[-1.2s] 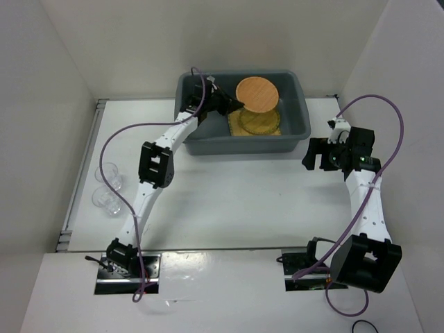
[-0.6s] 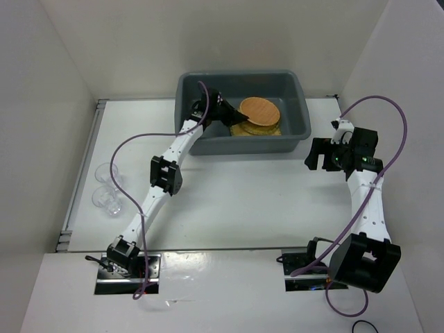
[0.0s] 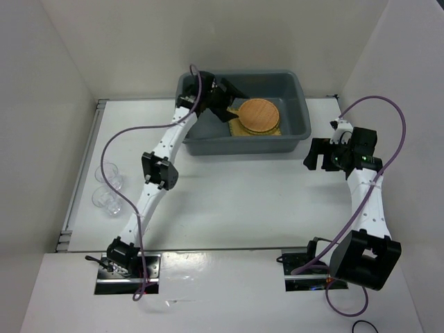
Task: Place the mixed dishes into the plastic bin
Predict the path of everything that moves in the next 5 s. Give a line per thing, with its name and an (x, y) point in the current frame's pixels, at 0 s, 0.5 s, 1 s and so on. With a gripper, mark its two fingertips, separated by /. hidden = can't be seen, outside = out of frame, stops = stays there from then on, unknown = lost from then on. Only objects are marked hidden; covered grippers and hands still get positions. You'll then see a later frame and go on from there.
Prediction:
clear plastic cup: (109, 176) (109, 176) (109, 176) (109, 177) (111, 179) (120, 170) (156, 126) (189, 93) (197, 124) stops
robot's left gripper: (237, 115)/(247, 97) (132, 83)/(155, 69) (120, 161)/(140, 150) (112, 168)/(131, 154) (108, 180)/(126, 165) (120, 163)/(120, 163) (138, 88)/(138, 88) (199, 89)/(199, 89) (204, 125)/(204, 125) (196, 123)/(211, 122) (100, 100)/(122, 83)
robot's right gripper: (305, 162)/(326, 162) (297, 165)/(318, 163) (292, 166)/(312, 163) (292, 166)/(312, 163) (292, 167)/(312, 164) stops

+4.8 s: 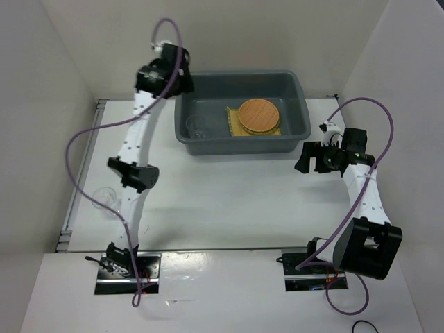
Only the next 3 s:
clear plastic cup: (107, 200) (107, 200) (112, 198) (113, 198) (112, 185) (112, 144) (112, 105)
robot's left gripper: (159, 94)/(183, 88) (84, 185)/(97, 165) (94, 201)/(105, 182) (96, 177)/(106, 155) (114, 197)/(124, 177) (121, 182)/(121, 182) (119, 89)/(120, 89)

